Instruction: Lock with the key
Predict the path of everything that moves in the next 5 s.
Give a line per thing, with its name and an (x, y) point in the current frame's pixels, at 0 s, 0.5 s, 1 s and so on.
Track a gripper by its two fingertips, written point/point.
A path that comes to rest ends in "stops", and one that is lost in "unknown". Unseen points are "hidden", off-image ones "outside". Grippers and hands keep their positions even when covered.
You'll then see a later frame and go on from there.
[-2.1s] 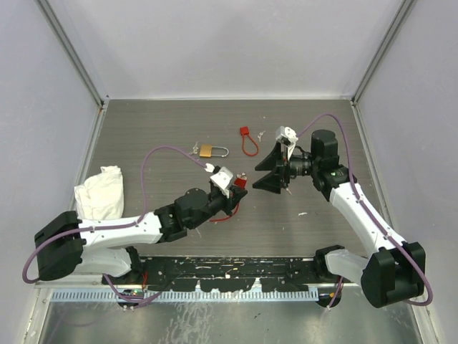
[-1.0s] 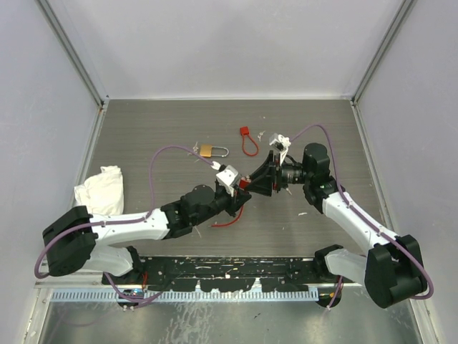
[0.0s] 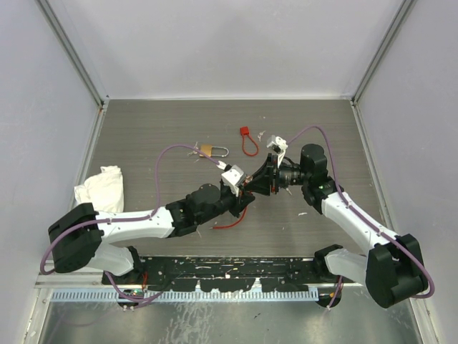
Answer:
red cable padlock with key: (240, 206) (247, 200) (255, 193) (257, 189) (258, 188) (258, 187) (258, 187) (258, 187) (257, 188) (258, 191) (255, 195)
robot's left gripper: (253, 195)/(254, 195) (236, 189)/(253, 201) (213, 206)/(228, 208) (210, 213)/(222, 205) (222, 211)/(230, 200) (230, 204)/(232, 198) (235, 200)/(235, 195) (233, 198)/(233, 195) (234, 191)/(234, 191) (237, 194)/(238, 194) (237, 201)/(238, 201)
robot's right gripper: (243, 187)/(244, 182) (249, 181)/(251, 177) (257, 169)/(259, 166) (264, 163)/(265, 161) (264, 162)/(266, 160) (264, 162)/(266, 160) (264, 162)/(266, 160) (264, 162)/(266, 161) (258, 168)/(260, 166) (253, 175)/(254, 172) (249, 180)/(250, 177)

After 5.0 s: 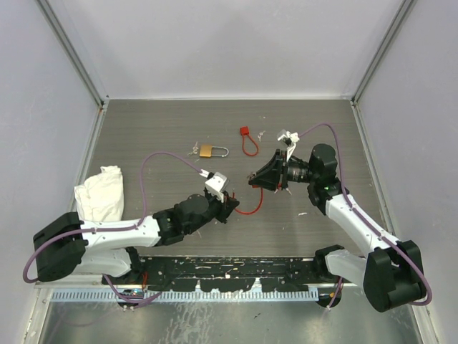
red cable padlock with key: (255, 195) (259, 196) (262, 196) (264, 195) (266, 195) (267, 193) (270, 192) (273, 188) stops
robot's left gripper: (237, 201)/(238, 202) (249, 204)/(249, 205) (254, 204)/(255, 204) (257, 201)/(257, 202) (261, 202)/(261, 203) (260, 196)/(261, 197) (264, 193)/(265, 194) (267, 188)/(268, 188) (272, 187)/(273, 188) stops
robot's right gripper: (249, 180)/(250, 177) (248, 179)/(249, 176) (248, 178)/(249, 175) (248, 177)/(249, 174) (248, 177)/(249, 174) (248, 175)/(249, 172) (250, 172)/(251, 169) (252, 167)/(253, 164) stops

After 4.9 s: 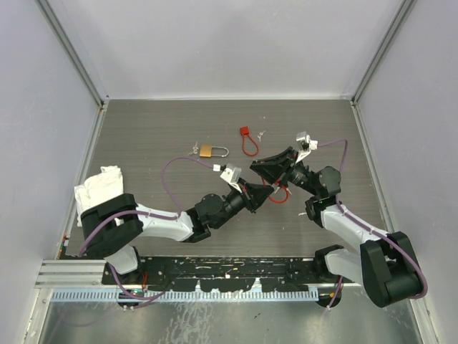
robot's left gripper: (271, 185)/(272, 185) (268, 185)/(269, 185) (268, 185)/(269, 185) (267, 183)/(267, 184) (265, 181)/(266, 182) (262, 178)/(263, 178) (264, 176)/(264, 177) (265, 179)/(266, 180) (270, 184)/(270, 184) (275, 180)/(276, 180) (271, 179)/(271, 180)

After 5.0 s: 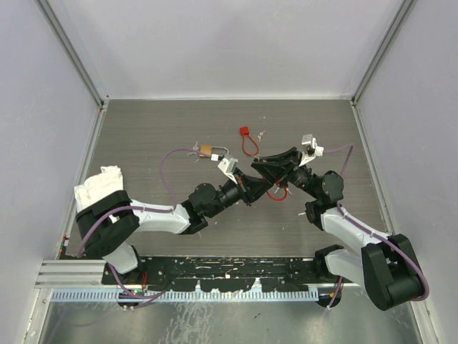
red cable padlock with key: (275, 183) (266, 183) (259, 181) (252, 183) (242, 191) (227, 206) stops
robot's left gripper: (271, 180)/(271, 180) (265, 181)/(266, 182) (256, 181)/(256, 182) (253, 180)/(254, 181) (240, 191)/(241, 192) (224, 205)/(225, 206) stops
robot's right gripper: (252, 163)/(254, 159) (248, 167)/(249, 161) (248, 178)/(250, 167) (252, 183)/(256, 163) (259, 192)/(260, 168) (259, 195)/(259, 174) (254, 183)/(258, 164) (248, 182)/(253, 165) (241, 182)/(247, 167) (233, 186)/(239, 175) (232, 194)/(237, 186)

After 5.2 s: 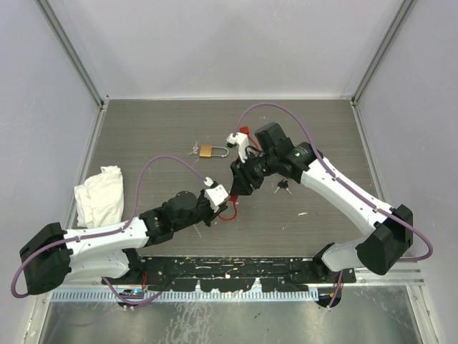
red cable padlock with key: (230, 206) (230, 208) (229, 213) (232, 220) (234, 223) (234, 223) (235, 224) (236, 225) (238, 228) (240, 227) (241, 226)
robot's left gripper: (226, 204)/(227, 205) (226, 205)/(227, 206) (227, 214)/(228, 215) (233, 223)/(233, 224) (233, 224)/(233, 225) (233, 226)/(233, 227) (233, 227)/(233, 228) (237, 230)/(237, 230) (236, 231)/(236, 232) (240, 231)/(240, 231) (239, 228)/(239, 228)
robot's right gripper: (231, 193)/(236, 186) (233, 191)/(234, 189) (236, 200)/(236, 200) (244, 210)/(240, 202) (250, 213)/(245, 197) (245, 214)/(243, 206) (243, 211)/(243, 211) (248, 213)/(247, 212) (246, 212)/(246, 212) (255, 219)/(255, 219) (253, 209)/(253, 209)

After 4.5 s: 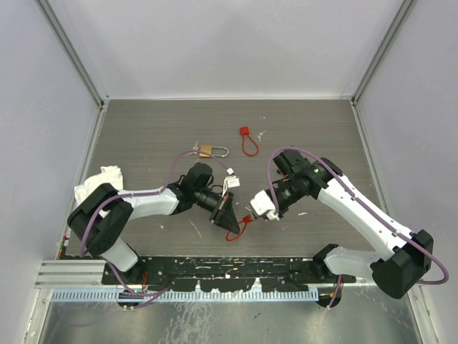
robot's left gripper: (239, 231)/(239, 231) (239, 228)/(239, 228) (235, 231)/(235, 231) (233, 237)/(233, 238) (233, 238)/(233, 239) (234, 239)/(234, 239) (233, 240)/(233, 240) (233, 242)/(233, 242) (233, 239)/(234, 240) (236, 237)/(236, 238) (234, 231)/(235, 232)
robot's right gripper: (254, 217)/(254, 217) (255, 212)/(254, 211) (254, 204)/(254, 203) (255, 221)/(251, 206) (255, 224)/(250, 211) (254, 224)/(251, 217) (254, 223)/(254, 223) (254, 225)/(254, 225) (256, 225)/(256, 224) (258, 221)/(258, 221) (254, 218)/(254, 218)

